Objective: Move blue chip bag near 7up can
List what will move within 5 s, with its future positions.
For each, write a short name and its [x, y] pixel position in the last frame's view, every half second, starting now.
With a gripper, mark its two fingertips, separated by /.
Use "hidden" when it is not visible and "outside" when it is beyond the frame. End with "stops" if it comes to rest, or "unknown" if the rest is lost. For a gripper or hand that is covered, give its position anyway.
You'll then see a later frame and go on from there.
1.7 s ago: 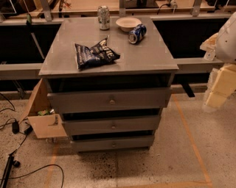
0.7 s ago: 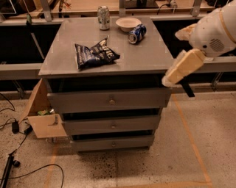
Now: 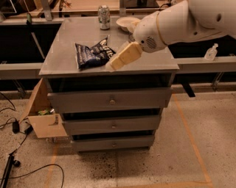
blue chip bag: [95, 55] [95, 55] [95, 55] [95, 55] [95, 55] [95, 55] [95, 55] [94, 53] [93, 49] [98, 48] [110, 43]
robot gripper with yellow fingers: [109, 68]/[128, 26] [107, 65]/[127, 23] [106, 62]/[131, 24] [106, 59]/[133, 28] [104, 55]/[131, 32] [103, 55]/[130, 34] [103, 58]/[129, 37] [102, 56]/[121, 42] [107, 53]/[110, 49] [114, 48]/[114, 46] [125, 40]/[125, 38]

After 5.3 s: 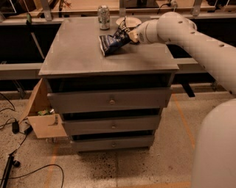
blue chip bag: [116, 39] [116, 35] [114, 29] [112, 28] [110, 29] [108, 30] [107, 29] [108, 29] [110, 30] stops
robot gripper with yellow fingers: [129, 35]/[130, 33] [130, 28]/[130, 26] [127, 22]/[128, 20] [124, 21]/[125, 19] [122, 22]/[122, 21] [120, 23]/[121, 21] [119, 22]/[119, 21] [120, 22]/[120, 20] [115, 24]/[124, 17] [111, 25]/[130, 10] outside

